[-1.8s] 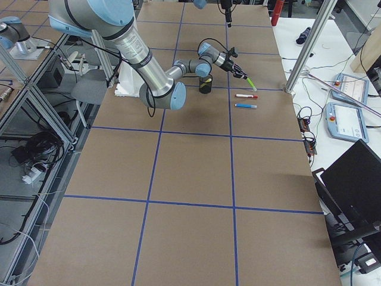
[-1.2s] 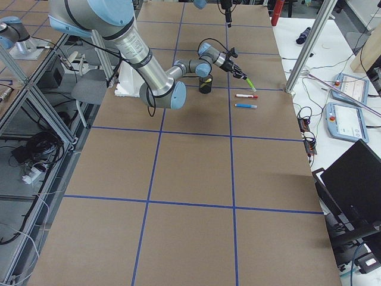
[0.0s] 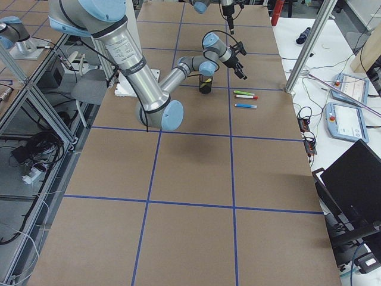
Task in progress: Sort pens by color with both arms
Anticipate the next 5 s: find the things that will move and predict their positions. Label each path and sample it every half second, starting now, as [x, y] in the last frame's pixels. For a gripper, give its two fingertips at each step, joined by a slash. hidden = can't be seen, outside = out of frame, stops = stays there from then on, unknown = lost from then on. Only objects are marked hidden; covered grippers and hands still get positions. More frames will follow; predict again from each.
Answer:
robot's left gripper: [232, 29]/[233, 34] [227, 37]/[229, 44] [218, 50]/[219, 59] [219, 61]/[216, 72] [216, 67]/[211, 77] [214, 70]/[209, 80] [213, 73]/[208, 83] [210, 74]/[205, 83] [213, 74]/[208, 82] stops
robot's right gripper: [243, 68]/[246, 78] [242, 92]/[244, 105] [241, 121]/[242, 136] [240, 129]/[241, 144] [240, 131]/[242, 147] stops

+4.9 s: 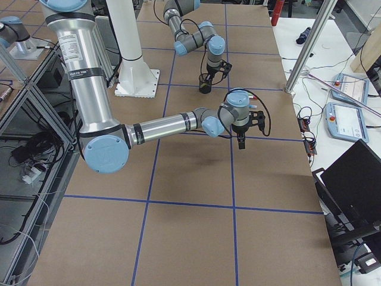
yellow highlighter pen: [204, 84] [204, 82] [205, 80] [210, 74] [222, 64] [242, 62] [248, 65] [254, 69] [255, 72] [250, 76] [246, 80]
robot's left gripper: [213, 77]/[209, 83] [212, 78]/[209, 82] [211, 77]/[209, 79] [215, 68]/[213, 70] [231, 56]/[230, 58] [249, 53]/[249, 54] [260, 57]/[260, 58] [257, 62]/[257, 63] [254, 65]/[255, 66] [252, 68]/[252, 69] [250, 66]/[251, 72]
robot's right gripper: [241, 132]/[242, 148] [241, 131]/[242, 147] [242, 130]/[243, 145] [243, 129]/[244, 144] [243, 127]/[245, 143] [243, 127]/[245, 142] stops

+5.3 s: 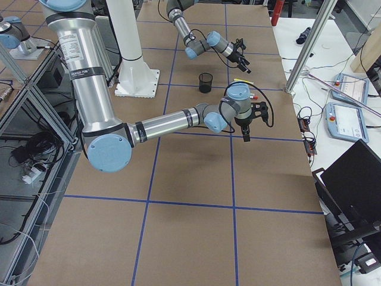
robot's left gripper: [250, 64]/[251, 72] [250, 58]/[250, 67] [246, 38]/[244, 46] [241, 15]/[238, 22] [236, 3]/[233, 9] [233, 3]/[231, 7] [230, 3]/[229, 7] [228, 3]/[226, 7] stops
robot's right gripper: [245, 124]/[247, 140] [247, 125]/[249, 141] [250, 132]/[251, 149] [247, 143]/[250, 159] [241, 156]/[244, 173] [242, 162]/[245, 179] [242, 162]/[246, 179] [241, 154]/[245, 172] [239, 156]/[243, 174] [238, 157]/[242, 175] [237, 158]/[240, 176]

